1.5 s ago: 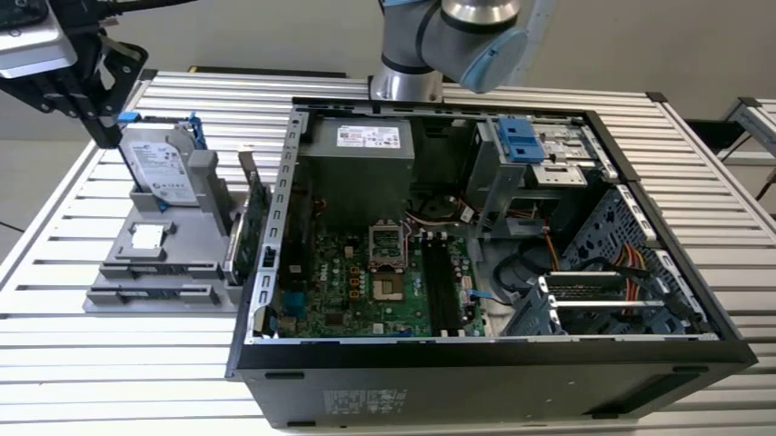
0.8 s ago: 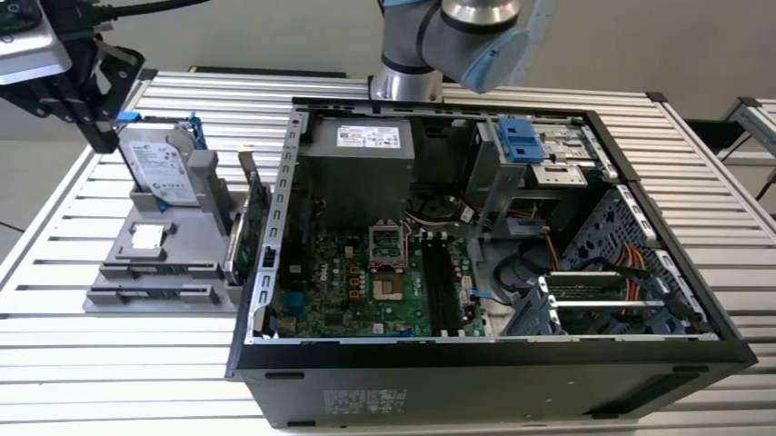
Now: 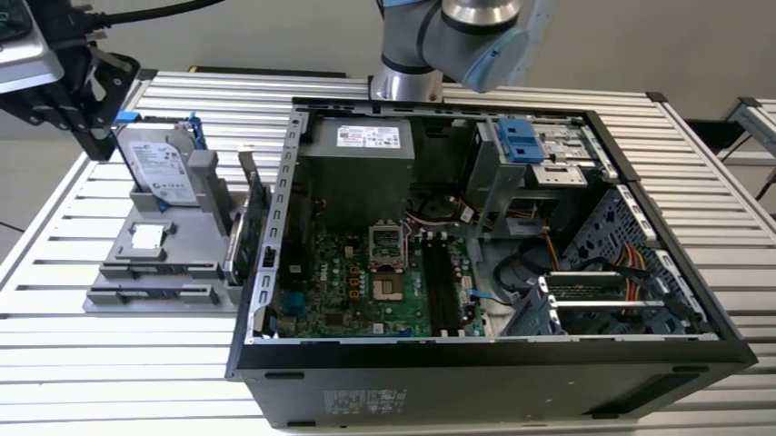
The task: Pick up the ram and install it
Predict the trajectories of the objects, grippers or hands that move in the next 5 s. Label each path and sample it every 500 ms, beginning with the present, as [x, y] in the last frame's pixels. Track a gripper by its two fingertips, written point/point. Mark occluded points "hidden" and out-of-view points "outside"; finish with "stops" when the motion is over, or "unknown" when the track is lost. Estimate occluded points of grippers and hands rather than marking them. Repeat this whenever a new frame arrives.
gripper: [105, 153]/[105, 153] [102, 157]/[102, 157] [100, 161]/[100, 161] [98, 165]/[98, 165] stops

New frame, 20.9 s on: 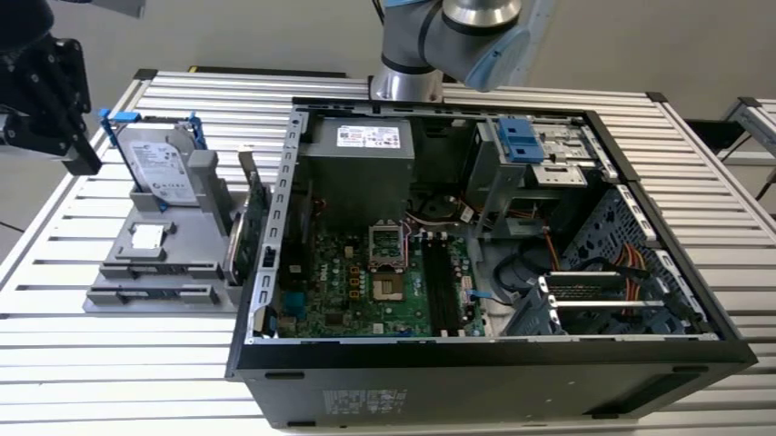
gripper: [88, 168]/[88, 168] [88, 169]/[88, 169] [88, 169]/[88, 169] [88, 169]/[88, 169] [88, 169]/[88, 169] [95, 126]/[65, 194] [95, 126]/[65, 194] [95, 126]/[65, 194] [96, 127]/[65, 195] [99, 129]/[65, 197] [101, 132]/[66, 200]

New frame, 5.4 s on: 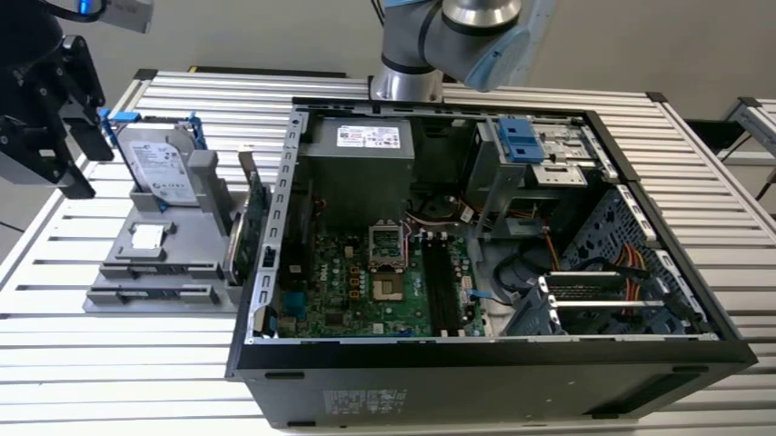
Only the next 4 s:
gripper: [103, 135]/[68, 203] [105, 138]/[70, 206] [107, 141]/[72, 209] [108, 143]/[74, 211] [110, 146]/[76, 213] [111, 148]/[77, 216] [112, 150]/[79, 217] stops

